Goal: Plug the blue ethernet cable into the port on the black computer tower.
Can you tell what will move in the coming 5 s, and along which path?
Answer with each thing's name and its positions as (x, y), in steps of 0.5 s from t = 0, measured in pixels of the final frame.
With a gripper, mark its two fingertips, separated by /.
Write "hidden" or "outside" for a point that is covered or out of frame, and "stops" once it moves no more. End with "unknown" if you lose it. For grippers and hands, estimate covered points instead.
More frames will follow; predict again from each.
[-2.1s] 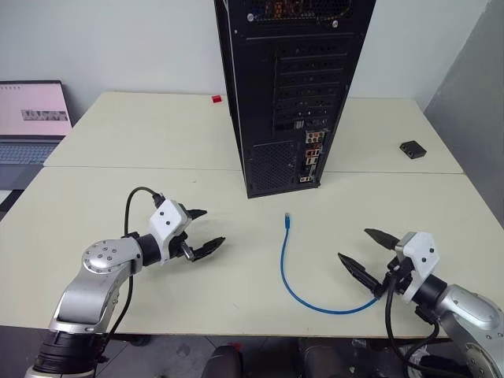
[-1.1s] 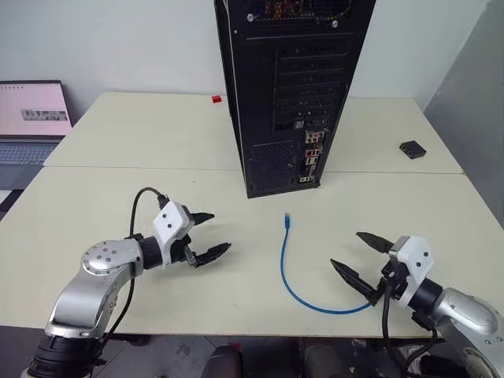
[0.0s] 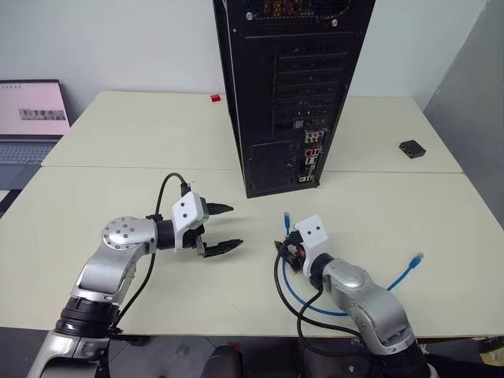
blue ethernet cable: (329, 311) (345, 308) (360, 303) (357, 297) (357, 297) (355, 297) (355, 296) (354, 293) stops
left gripper: (234, 209)/(243, 240) (246, 211)/(250, 245) (260, 215)/(257, 251) (264, 222)/(260, 253) (259, 233)/(258, 246) (257, 234)/(258, 244) (260, 230)/(260, 240) (266, 223)/(262, 233) (270, 217)/(264, 228) stops
right gripper: (293, 232)/(274, 241) (289, 237)/(281, 241) (287, 240)/(286, 244) (280, 240)/(279, 244) (280, 240)/(278, 245) (280, 241)/(278, 247) (280, 238)/(274, 253) (276, 230)/(265, 247) (272, 224)/(259, 241) (270, 223)/(263, 232) (269, 224)/(266, 229)

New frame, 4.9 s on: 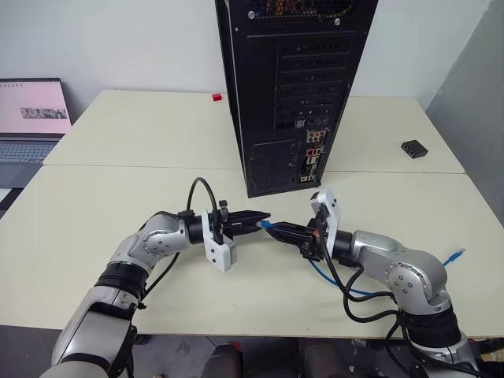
blue ethernet cable: (353, 291) (354, 293) (360, 271) (358, 257) (354, 255) (352, 255) (351, 254) (350, 252) (350, 248) (348, 247) (355, 252)
left gripper: (271, 215)/(264, 227) (265, 205)/(265, 228) (255, 204)/(267, 227) (251, 191)/(277, 208) (252, 190)/(278, 207) (252, 190)/(278, 206) (252, 190)/(278, 206) (252, 190)/(278, 206) (254, 191)/(280, 206) (253, 189)/(279, 205) (249, 182)/(274, 200)
right gripper: (269, 224)/(265, 229) (273, 224)/(270, 229) (305, 173)/(301, 177) (309, 160)/(305, 163) (313, 159)/(309, 161) (314, 158)/(310, 159) (314, 157)/(309, 158) (313, 156)/(308, 157) (309, 154)/(304, 156) (309, 154)/(301, 157) (329, 158)/(305, 167)

